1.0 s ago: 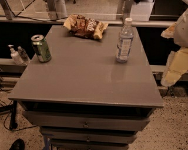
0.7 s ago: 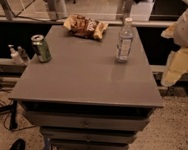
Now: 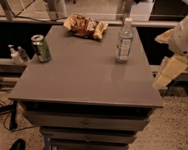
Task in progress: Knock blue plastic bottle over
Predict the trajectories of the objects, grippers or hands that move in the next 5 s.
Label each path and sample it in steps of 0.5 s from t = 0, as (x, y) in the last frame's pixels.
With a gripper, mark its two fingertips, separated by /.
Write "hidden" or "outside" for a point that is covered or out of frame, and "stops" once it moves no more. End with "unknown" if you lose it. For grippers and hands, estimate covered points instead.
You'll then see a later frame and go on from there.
clear plastic bottle with blue label: (125, 42) (125, 42) (125, 42) (125, 42) (125, 42) (124, 42) (122, 42) (112, 49) (100, 68) stops
robot gripper with yellow fingers: (156, 87)/(156, 40) (150, 83)/(155, 40) (144, 76)/(152, 39) (137, 69)/(148, 35) (130, 61)/(143, 29) (122, 55)/(136, 26) (112, 54)/(126, 28) (106, 51)/(118, 27) (101, 50)/(114, 26) (105, 53)/(117, 28) (123, 52)/(133, 25)

